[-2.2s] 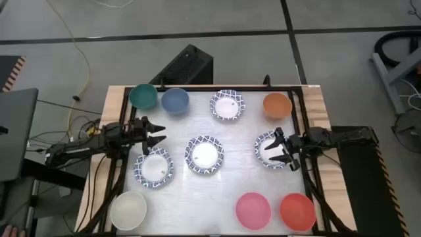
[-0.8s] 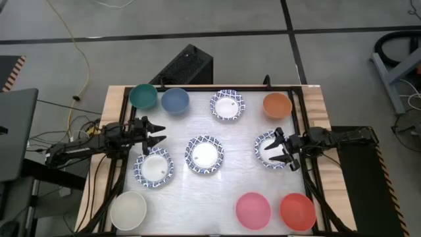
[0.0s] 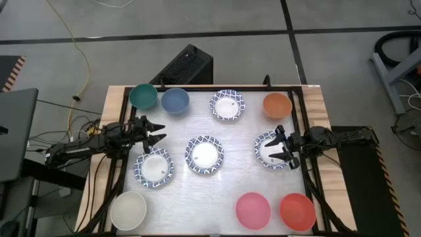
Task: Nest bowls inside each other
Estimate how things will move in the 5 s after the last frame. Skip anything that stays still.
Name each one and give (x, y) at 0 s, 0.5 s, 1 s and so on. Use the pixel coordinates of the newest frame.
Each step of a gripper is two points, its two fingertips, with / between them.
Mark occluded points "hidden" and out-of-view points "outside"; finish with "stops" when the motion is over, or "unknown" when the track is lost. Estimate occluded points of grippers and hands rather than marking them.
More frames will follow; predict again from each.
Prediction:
robot's left gripper: (165, 127)/(166, 135) (164, 125)/(165, 132) (159, 119)/(160, 127) (149, 112)/(152, 121) (146, 114)/(150, 124) (145, 116)/(149, 125) stops
robot's right gripper: (268, 156)/(264, 146) (272, 141)/(269, 131) (281, 122)/(280, 112) (251, 118)/(255, 108) (226, 126)/(228, 115) (212, 134)/(218, 126) (216, 147)/(221, 140) (217, 146)/(222, 140) (219, 145)/(219, 144) (216, 133)/(216, 133) (217, 139)/(220, 135)

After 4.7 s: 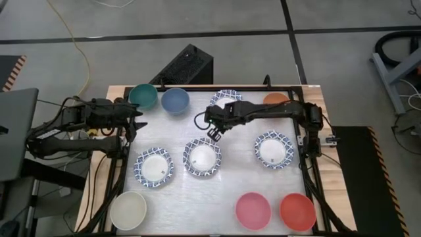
blue patterned paper bowl: (202, 157) (202, 157) (202, 157) (202, 157) (203, 157) (199, 149) (211, 116) (223, 100) (222, 104) stops
blue patterned paper bowl: (228, 105) (228, 105) (228, 105) (228, 105) (228, 105) (228, 105) (228, 105) (226, 105) (222, 106) stops
robot's right gripper: (219, 126)/(220, 126) (210, 144)/(214, 138) (212, 143)/(217, 136) (211, 146)/(216, 138) (213, 145)/(216, 140) (210, 142)/(211, 142) (226, 102)/(226, 102) (240, 98)/(241, 98) (233, 102)/(237, 100) (236, 102)/(241, 99) (255, 128)/(257, 120)

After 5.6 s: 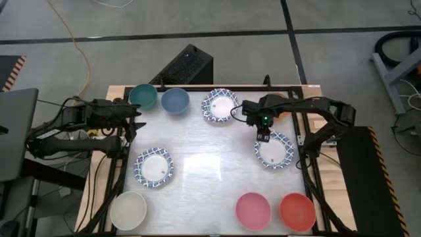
blue patterned paper bowl: (274, 149) (274, 149) (274, 149) (273, 150) (267, 149) (244, 138) (226, 108) (218, 101) (219, 102) (219, 107) (219, 107)
robot's left gripper: (142, 114)/(146, 123) (142, 114)/(146, 123) (142, 114)/(146, 123) (142, 113)/(146, 122) (142, 113)/(146, 122) (142, 113)/(146, 122) (142, 113)/(146, 122) (142, 113)/(146, 122) (142, 113)/(146, 122) (145, 121)/(148, 130) (150, 131)/(154, 139)
robot's right gripper: (263, 133)/(264, 124) (263, 134)/(264, 125) (265, 134)/(265, 125) (264, 136)/(264, 129) (264, 135)/(264, 135) (242, 119)/(242, 118) (232, 85)/(232, 85) (230, 93)/(230, 93) (233, 95)/(235, 94) (223, 95)/(226, 93) (220, 101)/(223, 99)

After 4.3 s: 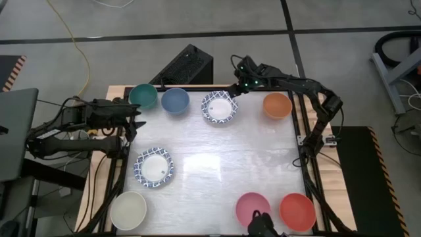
blue patterned paper bowl: (153, 167) (153, 167) (153, 167) (153, 167) (156, 166) (167, 163) (181, 141) (197, 114) (191, 102) stops
robot's left gripper: (142, 113)/(146, 122) (147, 130)/(151, 139) (150, 138)/(155, 146) (154, 145)/(156, 154) (154, 150)/(156, 155) (164, 151)/(164, 151) (186, 136)/(186, 136) (184, 103)/(184, 103) (177, 92)/(177, 92) (181, 92)/(182, 92) (181, 90)/(181, 90)
robot's right gripper: (229, 93)/(233, 91) (221, 100)/(223, 97) (219, 103)/(222, 101) (220, 104)/(222, 101) (219, 107)/(221, 103) (223, 107)/(226, 104) (231, 108)/(235, 105) (227, 101)/(232, 97) (226, 103)/(231, 98) (222, 111)/(225, 105) (213, 115)/(219, 104)

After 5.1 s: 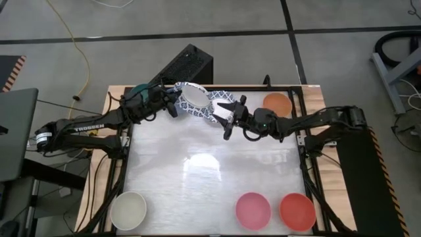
blue patterned paper bowl: (193, 99) (193, 99) (193, 97) (202, 93) (214, 93) (218, 103) (218, 106) stops
robot's left gripper: (181, 90)/(181, 90) (181, 90)/(181, 90) (181, 90)/(181, 90) (181, 94)/(185, 100) (180, 97)/(185, 105) (180, 103)/(185, 110) (180, 103)/(185, 111) (180, 103)/(185, 111) (179, 104)/(184, 112) (179, 105)/(184, 112) (187, 99)/(192, 106)
robot's right gripper: (212, 114)/(218, 103) (207, 108)/(212, 98) (209, 100)/(209, 99) (218, 91)/(219, 90) (230, 89)/(230, 89) (230, 99)/(230, 99) (229, 104)/(231, 103) (227, 104)/(232, 104) (228, 102)/(233, 101) (228, 100)/(234, 97) (223, 92)/(228, 87)

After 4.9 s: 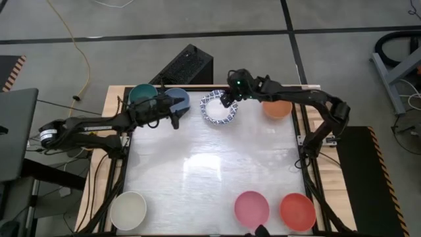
orange bowl: (277, 106) (277, 106) (277, 106) (277, 106) (277, 106) (277, 106) (277, 107) (278, 107) (267, 103) (243, 94) (229, 91)
robot's left gripper: (185, 99)/(190, 107) (200, 104)/(203, 107) (203, 108)/(204, 108) (203, 105)/(203, 105) (188, 109)/(188, 109) (167, 113)/(169, 120) (165, 116)/(168, 126) stops
robot's right gripper: (222, 92)/(228, 88) (228, 97)/(234, 92) (229, 99)/(234, 93) (235, 102)/(240, 98) (252, 105)/(255, 103) (264, 112)/(271, 106) (265, 119)/(272, 113) (268, 119)/(269, 118) (257, 113)/(257, 113) (232, 107)/(232, 106) (224, 108)/(225, 108)

